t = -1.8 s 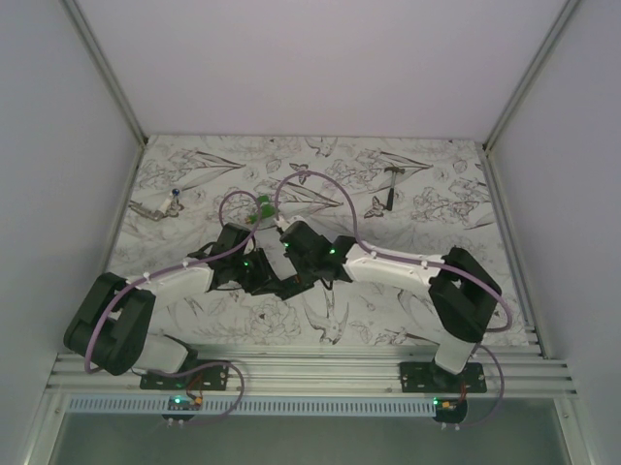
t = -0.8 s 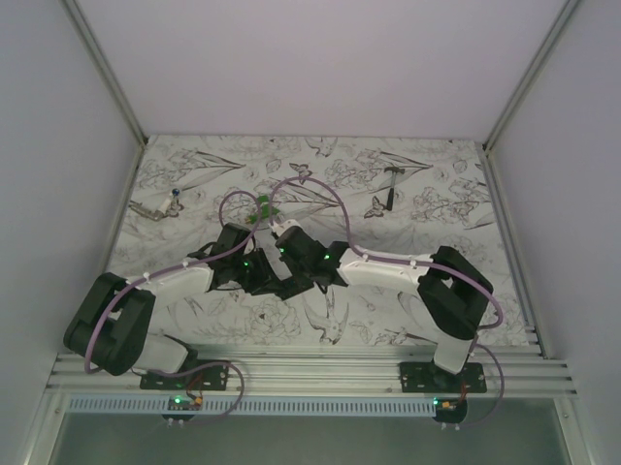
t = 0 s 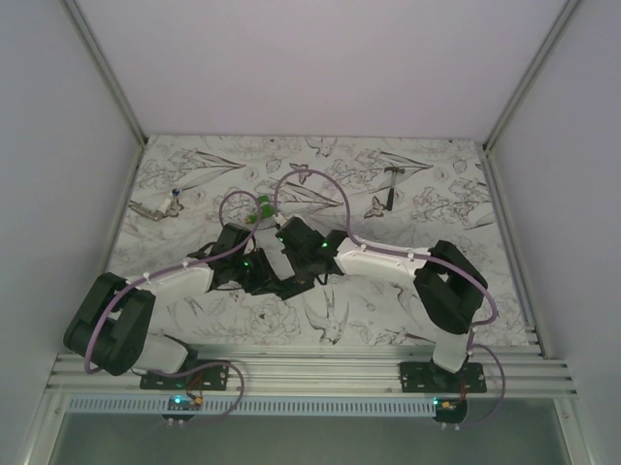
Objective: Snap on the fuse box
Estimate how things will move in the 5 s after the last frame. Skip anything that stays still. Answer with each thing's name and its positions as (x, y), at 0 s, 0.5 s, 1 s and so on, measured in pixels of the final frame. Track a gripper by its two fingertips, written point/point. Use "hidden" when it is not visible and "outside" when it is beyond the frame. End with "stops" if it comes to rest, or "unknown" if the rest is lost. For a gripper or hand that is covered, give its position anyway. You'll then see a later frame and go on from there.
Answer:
robot's left gripper: (277, 289)/(283, 286) (277, 289)/(283, 286) (277, 289)/(282, 285) (277, 288)/(282, 285) (277, 288)/(282, 285) (275, 286)/(281, 283) (272, 292)/(278, 289) (270, 293)/(277, 289) (267, 293)/(278, 288) (270, 289)/(283, 283) (278, 282)/(292, 276)
robot's right gripper: (302, 274)/(302, 274) (303, 274)/(303, 274) (303, 273)/(303, 273) (300, 271)/(300, 271) (300, 271)/(300, 271) (302, 270)/(302, 270) (304, 270)/(304, 270) (302, 268)/(302, 268) (307, 270)/(310, 268) stops

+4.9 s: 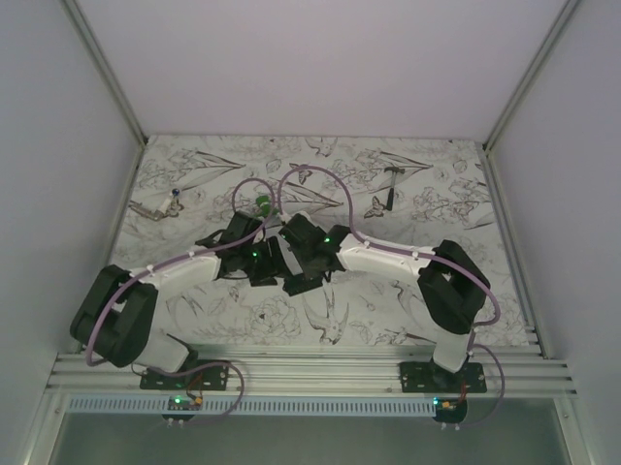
robot's left gripper: (277, 282)/(292, 276) (280, 284)/(293, 279) (285, 282)/(294, 279) (288, 282)/(295, 279) (288, 283)/(295, 280) (284, 285)/(293, 281) (272, 286)/(295, 284) (277, 278)/(297, 292) (290, 276)/(303, 287) (295, 278)/(305, 288) (296, 280)/(305, 288)

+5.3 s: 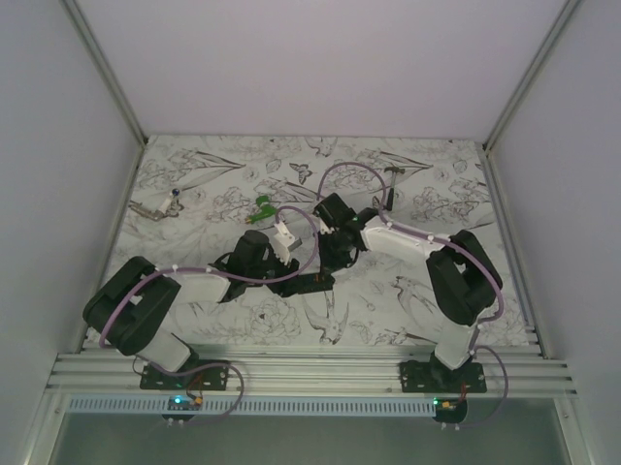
robot's left gripper: (296, 280)/(305, 288) (297, 280)/(305, 288) (297, 281)/(305, 288) (286, 287)/(299, 297) (273, 286)/(294, 292) (269, 291)/(293, 285) (267, 291)/(292, 283) (273, 292)/(296, 283) (282, 292)/(297, 284) (291, 288)/(297, 285) (291, 288)/(297, 285)

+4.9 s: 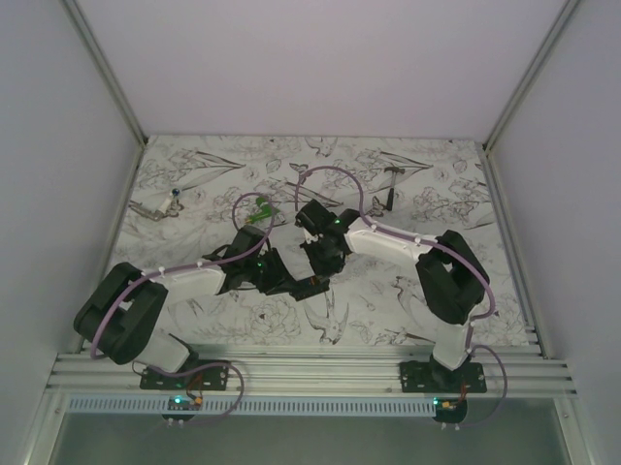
robot's left gripper: (291, 288)/(297, 285) (291, 289)/(297, 284) (288, 287)/(299, 280) (287, 291)/(299, 283) (287, 291)/(300, 284) (280, 284)/(300, 283) (284, 282)/(301, 297) (296, 282)/(307, 294) (290, 284)/(302, 296) stops
robot's right gripper: (320, 284)/(320, 284) (319, 282)/(319, 282) (314, 272)/(317, 271) (316, 277)/(319, 276) (318, 278)/(318, 278) (318, 279)/(318, 279) (316, 277)/(316, 277) stops

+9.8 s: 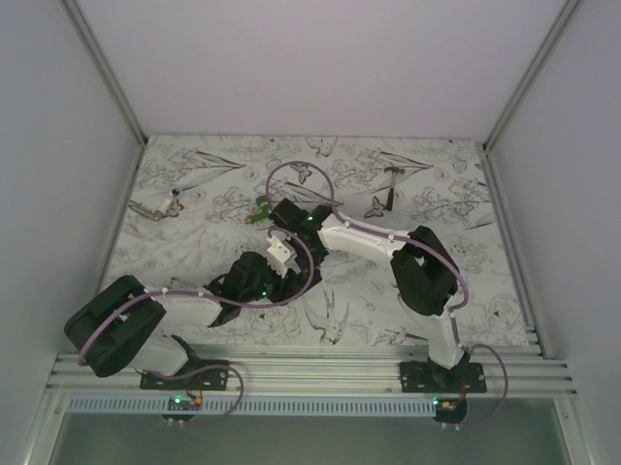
black fuse box: (304, 283) (304, 284) (304, 288) (307, 289) (308, 289) (308, 289) (296, 294) stops
robot's left gripper: (291, 280)/(300, 288) (290, 281)/(299, 289) (288, 287)/(297, 295) (276, 283)/(295, 300) (261, 275)/(289, 283) (258, 278)/(286, 279) (257, 281)/(285, 277) (259, 278)/(287, 272) stops
robot's right gripper: (313, 273)/(313, 273) (312, 273)/(312, 273) (309, 279)/(310, 278) (312, 279)/(321, 274) (331, 273)/(341, 269) (328, 280)/(334, 278) (317, 288)/(325, 284) (339, 258)/(352, 254) (336, 254)/(349, 250) (336, 256)/(346, 253) (323, 261)/(332, 256)

